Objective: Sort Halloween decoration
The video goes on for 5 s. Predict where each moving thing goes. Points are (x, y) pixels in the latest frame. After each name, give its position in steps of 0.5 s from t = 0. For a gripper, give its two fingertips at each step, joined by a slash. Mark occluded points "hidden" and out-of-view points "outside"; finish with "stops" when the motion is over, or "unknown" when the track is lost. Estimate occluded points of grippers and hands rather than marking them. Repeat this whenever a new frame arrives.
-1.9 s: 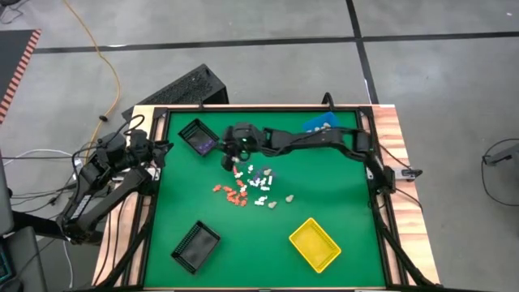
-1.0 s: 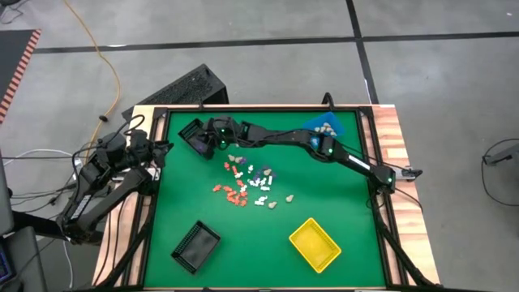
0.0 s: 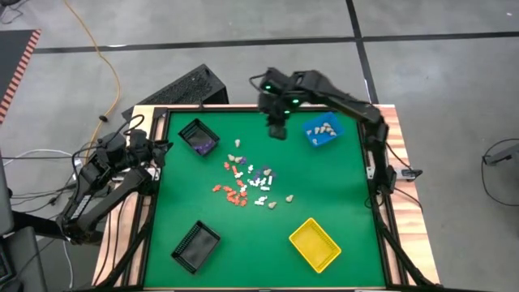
robot's right gripper: (267, 127)/(268, 121) (300, 140)/(302, 135) (282, 167)/(284, 162) (274, 183)/(277, 171) (271, 181)/(273, 172) (272, 179)/(273, 179) (277, 172)/(277, 171) (258, 142)/(258, 141) (223, 131)/(224, 130) (202, 135)/(203, 134) (202, 138)/(205, 133)

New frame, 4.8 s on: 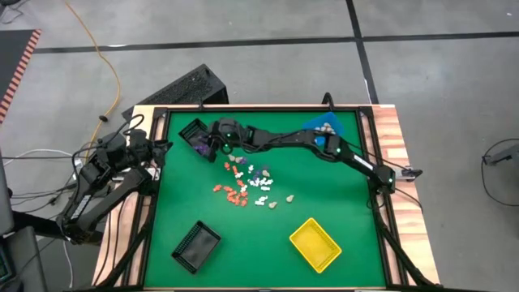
robot's right gripper: (200, 138)/(201, 135) (203, 136)/(207, 130) (249, 133)/(249, 125) (283, 153)/(284, 147) (270, 167)/(271, 160) (262, 172)/(262, 161) (265, 171)/(266, 167) (264, 168)/(264, 167) (245, 151)/(245, 151) (261, 164)/(263, 155) (266, 167)/(267, 155)

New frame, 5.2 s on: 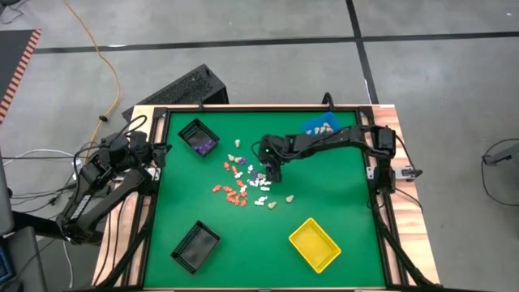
purple decoration: (266, 166) hidden hidden hidden hidden hidden (272, 144) (272, 144) (272, 144) (272, 144) hidden
robot's right gripper: (265, 168)/(266, 156) (264, 173)/(265, 161) (265, 169)/(266, 165) (265, 166)/(265, 166) (253, 154)/(253, 154) (256, 144)/(256, 142) (270, 127)/(271, 123) (274, 146)/(279, 136) (266, 149)/(274, 137) (267, 150)/(276, 140) (269, 146)/(274, 140)

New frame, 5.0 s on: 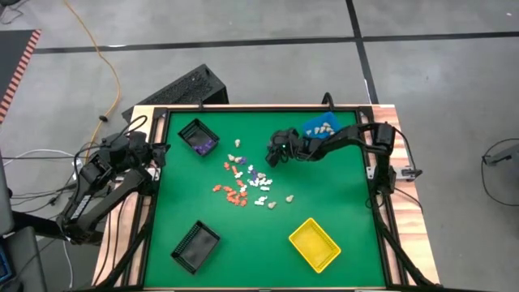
robot's right gripper: (269, 146)/(274, 140) (270, 145)/(270, 145) (261, 138)/(261, 137) (260, 145)/(269, 136) (261, 147)/(270, 138) (266, 145)/(270, 141) (267, 145)/(267, 144) (246, 141)/(246, 141) (227, 122)/(227, 122) (210, 125)/(210, 124) (196, 135)/(196, 134)

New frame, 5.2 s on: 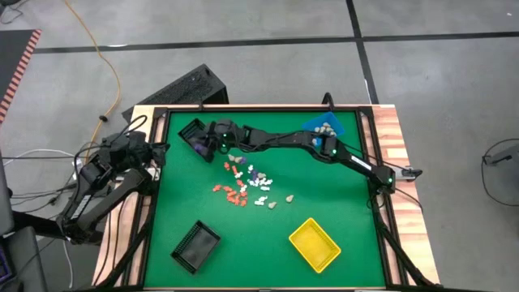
robot's right gripper: (198, 140)/(200, 136) (194, 143)/(193, 138) (212, 126)/(205, 125) (208, 129)/(202, 127) (203, 137)/(200, 135) (235, 139)/(235, 133) (281, 171)/(280, 166) (291, 197)/(291, 190) (286, 209)/(286, 197) (294, 206)/(293, 193) (297, 203)/(297, 190)

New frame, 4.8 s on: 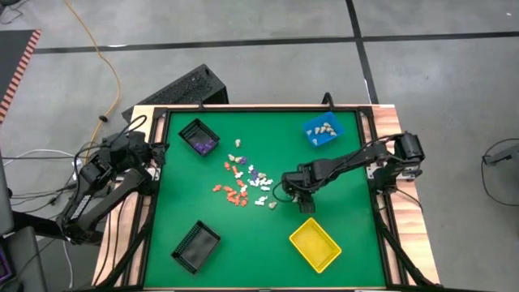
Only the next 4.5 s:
robot's right gripper: (300, 201)/(300, 188) (295, 208)/(294, 195) (292, 205)/(292, 197) (290, 202)/(291, 198) (287, 185)/(288, 181) (310, 149)/(313, 147) (321, 125)/(327, 124) (304, 126)/(311, 123) (274, 170)/(275, 162) (270, 208)/(269, 199)

